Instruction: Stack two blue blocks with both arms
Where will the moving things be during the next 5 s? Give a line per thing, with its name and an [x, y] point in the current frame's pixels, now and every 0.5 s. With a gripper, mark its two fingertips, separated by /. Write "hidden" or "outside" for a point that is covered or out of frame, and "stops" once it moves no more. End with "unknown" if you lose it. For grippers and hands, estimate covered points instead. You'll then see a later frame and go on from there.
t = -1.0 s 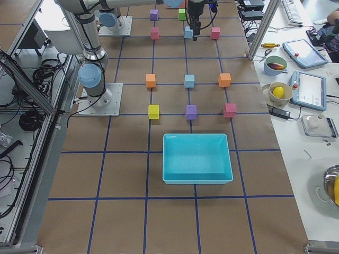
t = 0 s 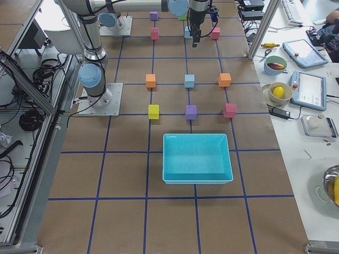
light blue block: [190, 81] [190, 81] [190, 81] [190, 80] [189, 69] [188, 59] [186, 56] stops
right gripper: [194, 47]/[194, 41] [194, 60]/[194, 54] [193, 72]/[193, 66] [192, 82]/[192, 76] [191, 72]/[190, 66] [190, 62]/[189, 57] [187, 59]/[187, 54] [188, 57]/[188, 52] [191, 56]/[191, 50] [196, 46]/[196, 41] [195, 45]/[195, 40]
left gripper: outside outside outside [191, 19]/[191, 14] [190, 26]/[190, 21] [190, 33]/[190, 29] [190, 34]/[190, 30] [190, 30]/[190, 26] [190, 25]/[190, 21] [189, 22]/[189, 18] [187, 35]/[187, 31]

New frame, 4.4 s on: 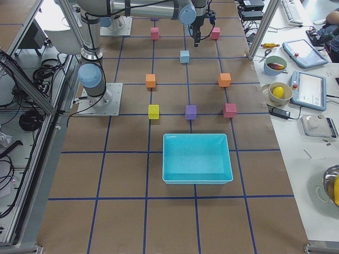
right gripper: [196, 47]/[196, 41] [195, 45]/[195, 40] [194, 44]/[194, 39] [194, 44]/[193, 38] [193, 43]/[193, 38] stops
left gripper: [189, 21]/[189, 16] [187, 33]/[187, 29] [185, 46]/[185, 41] [186, 49]/[186, 45] [187, 50]/[187, 45] [188, 50]/[188, 45] [189, 51]/[188, 46] [189, 52]/[189, 46] [189, 41]/[189, 35] [188, 30]/[188, 25] outside

